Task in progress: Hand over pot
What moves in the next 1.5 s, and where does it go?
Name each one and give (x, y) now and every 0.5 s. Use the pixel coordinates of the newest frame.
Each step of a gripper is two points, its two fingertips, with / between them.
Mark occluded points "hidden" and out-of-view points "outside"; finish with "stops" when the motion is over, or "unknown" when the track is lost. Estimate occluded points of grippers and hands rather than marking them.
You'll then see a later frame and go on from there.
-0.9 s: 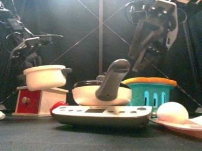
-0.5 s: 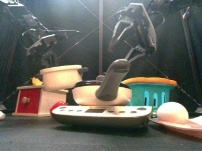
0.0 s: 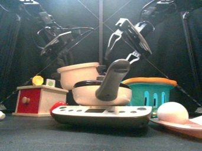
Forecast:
small cream pot with gray handles: (79, 76) (92, 71) (98, 68) (102, 65)
robot's left gripper: (71, 71)/(73, 70) (81, 67)/(84, 65) (86, 64)/(89, 62) (89, 63)/(92, 61)
robot's right gripper: (107, 52)/(118, 64) (100, 53)/(111, 64) (103, 59)/(114, 69) (108, 63)/(110, 66)

